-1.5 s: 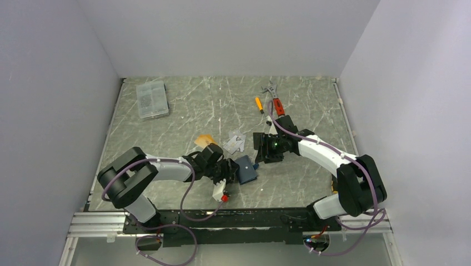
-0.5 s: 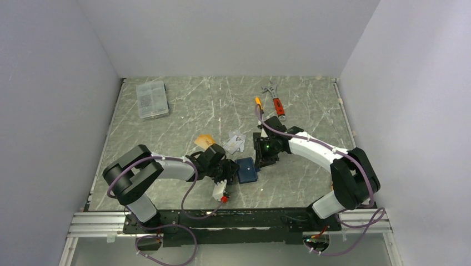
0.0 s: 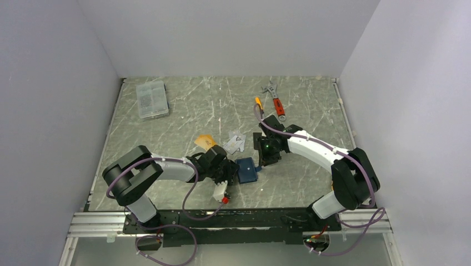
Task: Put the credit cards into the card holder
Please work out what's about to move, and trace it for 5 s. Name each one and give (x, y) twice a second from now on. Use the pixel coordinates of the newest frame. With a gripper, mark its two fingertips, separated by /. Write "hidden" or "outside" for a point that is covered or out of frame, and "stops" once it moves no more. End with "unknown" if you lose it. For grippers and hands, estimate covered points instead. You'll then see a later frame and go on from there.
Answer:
robot's left gripper: (238, 167)/(237, 168) (238, 167)/(237, 167) (237, 167)/(235, 168) (241, 168)/(233, 171) (241, 176)/(236, 178) (241, 175)/(239, 176) stops

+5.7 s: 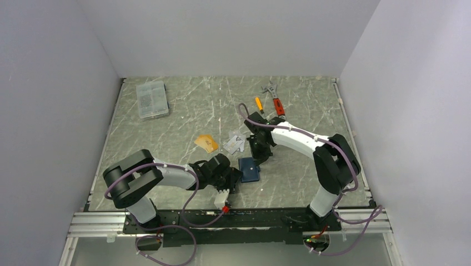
robot's right gripper: (256, 165)/(256, 164) (252, 166)/(252, 166) (252, 166)/(252, 166) (252, 166)/(252, 166) (251, 166)/(252, 166) (251, 166)/(251, 166) (250, 168)/(251, 168) (250, 169)/(251, 169) (251, 169)/(251, 169) (250, 169)/(251, 169) (244, 167)/(250, 166)

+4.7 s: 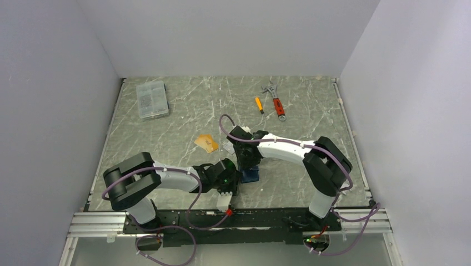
robot's right gripper: (243, 169)/(250, 167) (246, 167)/(251, 166) (247, 167)/(253, 165) (250, 167)/(255, 166) stops

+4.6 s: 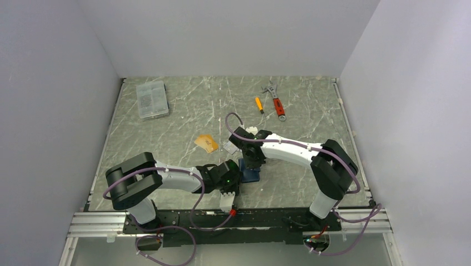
blue card holder: (249, 169) (249, 169) (249, 169) (249, 169) (249, 169) (249, 169) (249, 169) (249, 169) (255, 169) stops
robot's left gripper: (241, 174)/(241, 175) (241, 174)/(241, 174) (241, 175)/(241, 175) (241, 175)/(241, 175) (241, 175)/(241, 175) (241, 174)/(240, 175) (240, 173)/(240, 173) (227, 138)/(214, 153) (180, 92)/(189, 113) (155, 104)/(171, 117) (131, 110)/(146, 110)
robot's right gripper: (253, 166)/(254, 166) (253, 166)/(253, 166) (251, 167)/(252, 167) (251, 167)/(251, 167) (250, 167)/(250, 167) (250, 168)/(251, 168) (251, 168)/(252, 168) (252, 171)/(252, 171) (250, 166)/(254, 168) (226, 134)/(244, 137) (239, 93)/(258, 96)

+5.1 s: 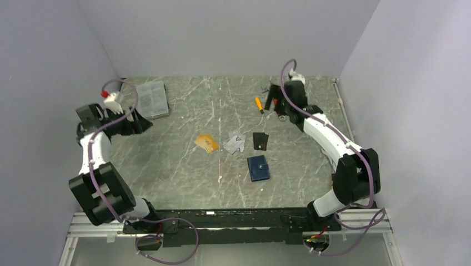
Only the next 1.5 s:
robot's left gripper: (137, 124)/(152, 123) (143, 125)/(159, 127) (150, 129)/(166, 132) (156, 127)/(174, 133)
robot's right gripper: (266, 104)/(285, 108) (304, 121)/(324, 127) (315, 118)/(334, 127) (315, 132)/(333, 142)

